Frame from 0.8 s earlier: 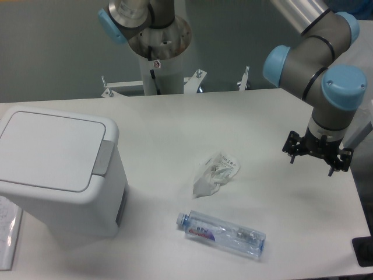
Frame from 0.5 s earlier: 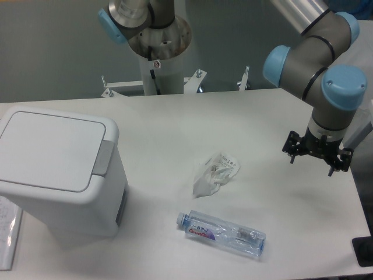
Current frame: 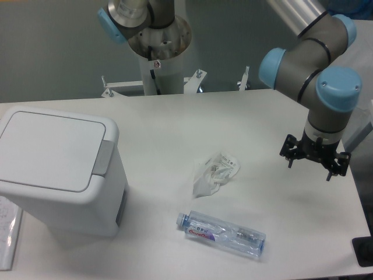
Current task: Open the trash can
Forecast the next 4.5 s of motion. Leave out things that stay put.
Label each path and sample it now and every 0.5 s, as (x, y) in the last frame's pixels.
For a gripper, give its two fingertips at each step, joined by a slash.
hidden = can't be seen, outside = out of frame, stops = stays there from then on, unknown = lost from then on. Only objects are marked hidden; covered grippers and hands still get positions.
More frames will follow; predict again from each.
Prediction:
white trash can lid: (50, 150) (50, 150) (50, 150) (50, 150) (50, 150) (50, 150) (50, 150) (50, 150) (21, 133) (5, 128)
gripper: (324, 188)/(289, 176) (322, 196)/(284, 192) (290, 209)/(250, 207) (237, 210)/(193, 201) (183, 197)/(138, 190) (148, 188)/(103, 178) (146, 184)/(102, 174) (147, 187)/(104, 177) (149, 187)/(106, 178) (157, 187)/(112, 178)

